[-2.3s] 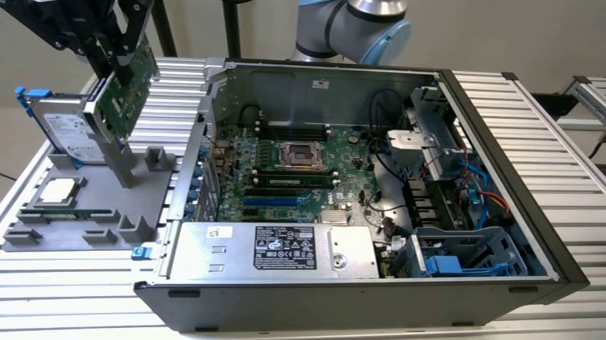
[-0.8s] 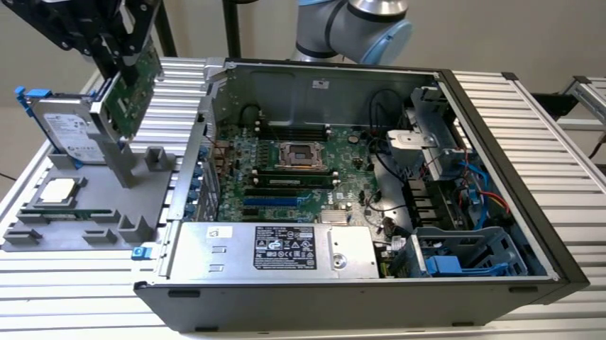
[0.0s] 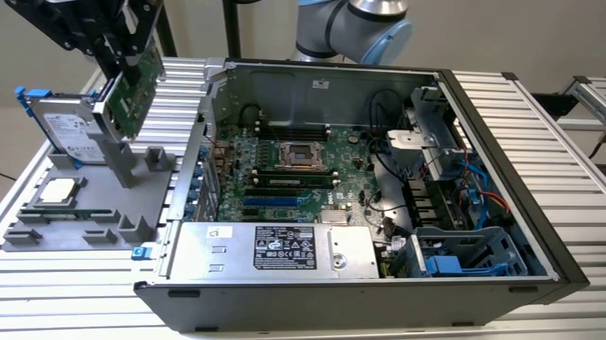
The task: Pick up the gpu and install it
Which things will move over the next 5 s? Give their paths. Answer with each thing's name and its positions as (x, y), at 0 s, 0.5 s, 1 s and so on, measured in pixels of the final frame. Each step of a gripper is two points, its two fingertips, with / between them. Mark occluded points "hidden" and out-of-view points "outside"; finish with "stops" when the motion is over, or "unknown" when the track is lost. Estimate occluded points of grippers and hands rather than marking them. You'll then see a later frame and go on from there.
green graphics card: (131, 93) (132, 93) (134, 93) (136, 93) (138, 93) (139, 93) (141, 93) (143, 93) stops
gripper: (128, 82)/(128, 82) (129, 82)/(129, 82) (131, 82)/(131, 82) (133, 82)/(133, 82) (135, 82)/(135, 82) (137, 82)/(137, 82) (139, 82)/(139, 82) (140, 82)/(140, 82) (142, 82)/(142, 82) stops

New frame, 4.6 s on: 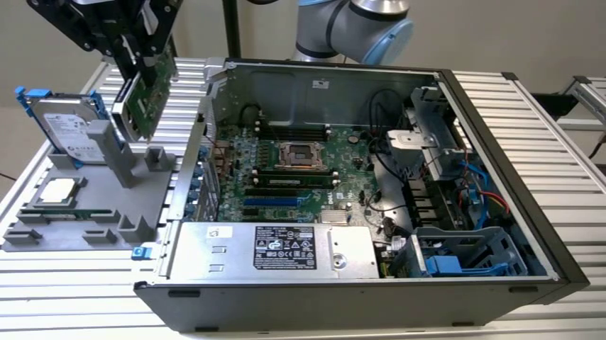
green graphics card: (146, 93) (147, 94) (149, 94) (151, 94) (152, 94) (154, 94) (156, 95) (157, 95) stops
gripper: (144, 82)/(144, 82) (146, 83)/(146, 83) (148, 83)/(148, 83) (149, 83)/(149, 83) (151, 83)/(151, 83) (153, 83)/(153, 83) (155, 83)/(155, 83) (156, 83)/(156, 83) (158, 83)/(158, 83) stops

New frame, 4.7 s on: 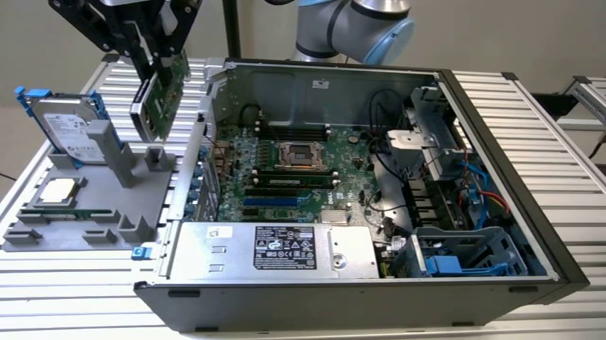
green graphics card: (161, 95) (162, 95) (164, 95) (165, 95) (166, 95) (168, 96) (170, 96) (172, 96) (174, 96) (176, 96) (179, 96)
gripper: (160, 83)/(160, 83) (162, 83)/(162, 83) (163, 83)/(163, 83) (164, 83)/(164, 83) (166, 83)/(166, 83) (168, 83)/(168, 83) (170, 83)/(170, 83) (172, 83)/(172, 83) (174, 83)/(174, 83) (176, 83)/(176, 83) (179, 83)/(179, 83)

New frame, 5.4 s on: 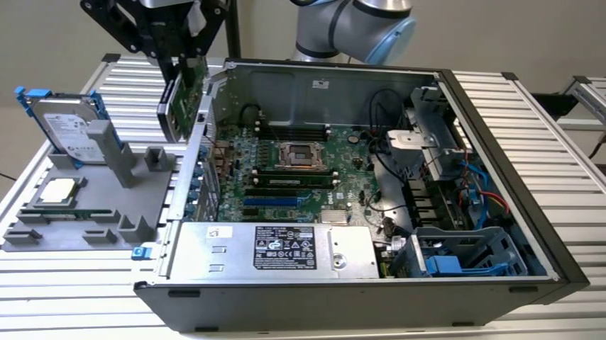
green graphics card: (183, 97) (190, 97) (195, 97) (198, 98) (201, 98) (203, 98) (203, 98) (207, 98) (212, 98) (217, 98) (222, 98)
gripper: (183, 84)/(183, 84) (191, 84)/(191, 84) (197, 84)/(197, 84) (202, 84)/(202, 84) (205, 84)/(205, 84) (206, 84)/(206, 84) (206, 84)/(206, 84) (210, 84)/(210, 84) (216, 85)/(216, 85) (223, 85)/(223, 85) (228, 85)/(228, 85)

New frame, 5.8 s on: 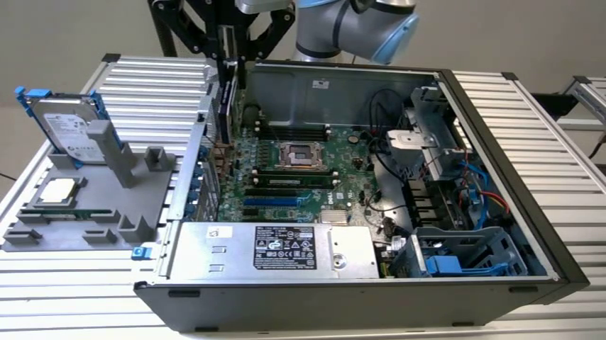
green graphics card: (230, 98) (234, 98) (239, 97) (242, 97) (247, 97) (251, 97) (255, 97) (259, 97) (263, 97) (267, 97) (273, 96)
gripper: (236, 85)/(236, 85) (240, 85)/(240, 85) (244, 85)/(244, 85) (248, 86)/(248, 86) (252, 86)/(252, 86) (256, 86)/(256, 86) (259, 86)/(259, 86) (263, 86)/(263, 86) (267, 86)/(267, 86) (270, 86)/(270, 86) (273, 86)/(273, 86)

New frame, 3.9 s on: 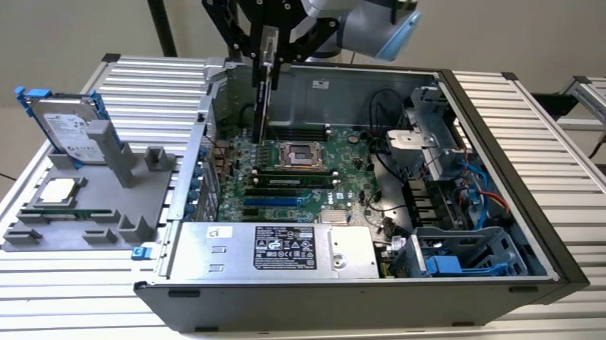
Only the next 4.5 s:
green graphics card: (262, 97) (266, 97) (271, 96) (279, 95) (287, 93) (294, 93) (297, 93) (301, 94) (304, 94) (306, 94)
gripper: (266, 86)/(266, 86) (270, 86)/(270, 86) (273, 86)/(273, 86) (276, 85)/(276, 85) (285, 80)/(285, 80) (298, 79)/(298, 79) (305, 81)/(305, 81) stops

